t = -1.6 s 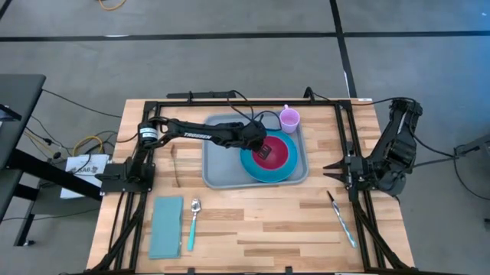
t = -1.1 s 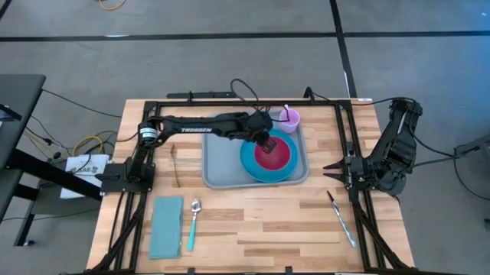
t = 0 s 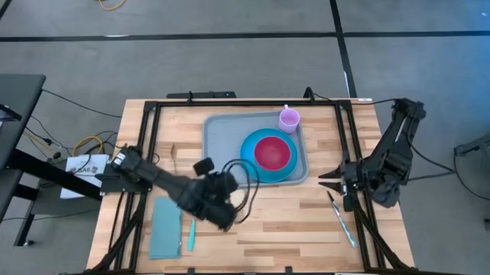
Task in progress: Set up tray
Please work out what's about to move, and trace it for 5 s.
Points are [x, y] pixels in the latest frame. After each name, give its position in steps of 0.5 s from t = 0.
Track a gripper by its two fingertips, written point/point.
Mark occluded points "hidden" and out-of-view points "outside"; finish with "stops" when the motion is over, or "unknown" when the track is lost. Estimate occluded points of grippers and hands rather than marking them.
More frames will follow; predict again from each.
teal folded napkin: [166, 227] [166, 227] [166, 227] [166, 227] [166, 227] [166, 227] [166, 231] [165, 232] [166, 233] [170, 230] [183, 214]
robot's left gripper: [225, 177]/[227, 181] [176, 170]/[180, 172] [170, 191]/[172, 194] [171, 189]/[173, 193] [172, 195]/[173, 199] [167, 191]/[169, 200] [170, 196]/[171, 204] [170, 199]/[170, 206] [169, 200]/[169, 207] [178, 204]/[178, 204] [185, 191]/[185, 191]
robot's right gripper: [318, 183]/[318, 178] [314, 195]/[314, 190] stops

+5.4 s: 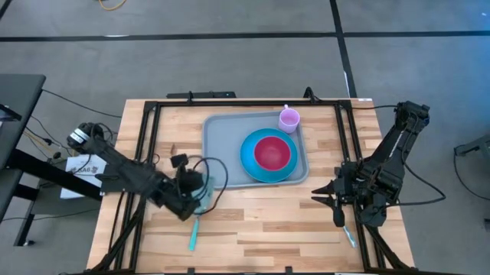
teal folded napkin: [197, 194] [211, 176] [218, 159] [222, 149] stops
robot's left gripper: [202, 175]/[202, 175] [221, 152]/[221, 152] [221, 136]/[221, 136] [219, 127]/[221, 128] [224, 140]/[227, 144] [225, 164]/[225, 165] [208, 184]/[209, 186] [198, 204]/[202, 208] [195, 216]/[199, 220] [195, 218]/[200, 222] [199, 218]/[200, 219]
robot's right gripper: [312, 198]/[312, 193] [312, 198]/[312, 193] [312, 198]/[312, 193] [312, 198]/[312, 194] [312, 198]/[312, 194] [312, 198]/[312, 194] [312, 199]/[312, 195] [312, 199]/[312, 194] [309, 189]/[309, 184] [304, 179]/[305, 175] [304, 180]/[305, 176]

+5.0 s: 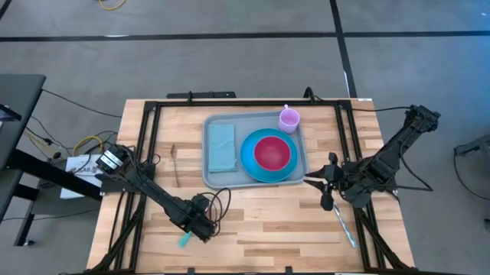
spoon with teal handle: [195, 225] [210, 190] [220, 156] [217, 146] stops
robot's left gripper: [199, 218]/[200, 219] [215, 200]/[215, 201] [222, 148]/[223, 148] [216, 144]/[216, 144] [216, 140]/[217, 140] [218, 138]/[219, 138] [215, 136]/[218, 137] [214, 136]/[219, 138] [197, 140]/[202, 143] [165, 153]/[171, 155] [171, 161]/[176, 162]

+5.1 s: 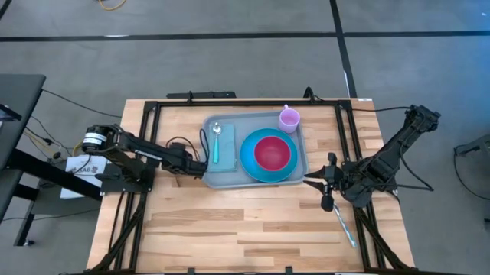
metal fork: [175, 166] [175, 166] [187, 164] [212, 153] [223, 147] [221, 147] [226, 148] stops
robot's left gripper: [170, 161]/[175, 162] [173, 161]/[175, 162] [194, 156]/[194, 156] [228, 149]/[228, 149] [227, 142]/[227, 142] [223, 143]/[223, 143] [229, 143]/[230, 143] [230, 141]/[230, 141] [229, 140]/[229, 140] [225, 138]/[228, 139] [240, 135]/[243, 136]

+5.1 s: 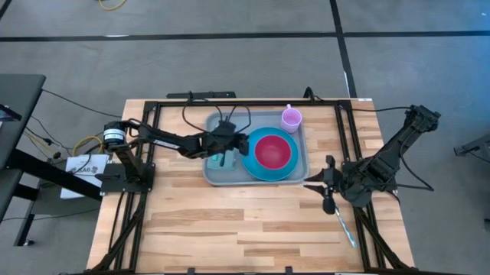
metal table knife: [341, 219] [341, 219] [341, 219] [341, 219] [341, 219] [341, 219] [341, 219] [341, 219] [341, 219] [329, 222] [315, 229]
robot's left gripper: [246, 135]/[249, 136] [260, 138]/[262, 140] [264, 146]/[266, 149] [262, 142]/[264, 146] [260, 136]/[262, 140] stops
robot's right gripper: [304, 186]/[304, 181] [303, 185]/[303, 181] [300, 172]/[302, 169] [294, 164]/[296, 160] [315, 195]/[319, 190] [335, 204]/[340, 198] [332, 206]/[338, 200] [333, 205]/[338, 201] [335, 205]/[338, 203] [321, 215]/[321, 215] [312, 215]/[312, 215]

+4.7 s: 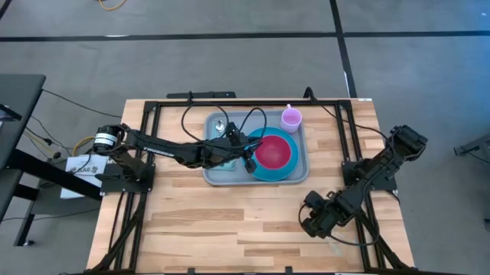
metal table knife: [320, 223] [312, 232] [311, 232] [310, 232] [309, 231] [308, 231] [306, 230] [304, 228] [285, 225] [243, 180] [236, 152]
robot's left gripper: [261, 138]/[263, 142] [261, 138]/[263, 142] [260, 138]/[263, 142] [261, 139]/[263, 143] [261, 139]/[263, 143] [261, 139]/[263, 143] [261, 139]/[263, 143] [261, 140]/[263, 144] [245, 151]/[247, 155] [217, 155]/[221, 159] [209, 163]/[213, 167]
robot's right gripper: [313, 216]/[313, 216] [312, 216]/[312, 215] [311, 232]/[314, 229] [308, 233]/[315, 229] [308, 230]/[314, 227] [303, 227]/[307, 225] [302, 224]/[306, 222] [301, 224]/[301, 224] [282, 222]/[282, 222] [243, 179]/[243, 179] [241, 136]/[241, 136]

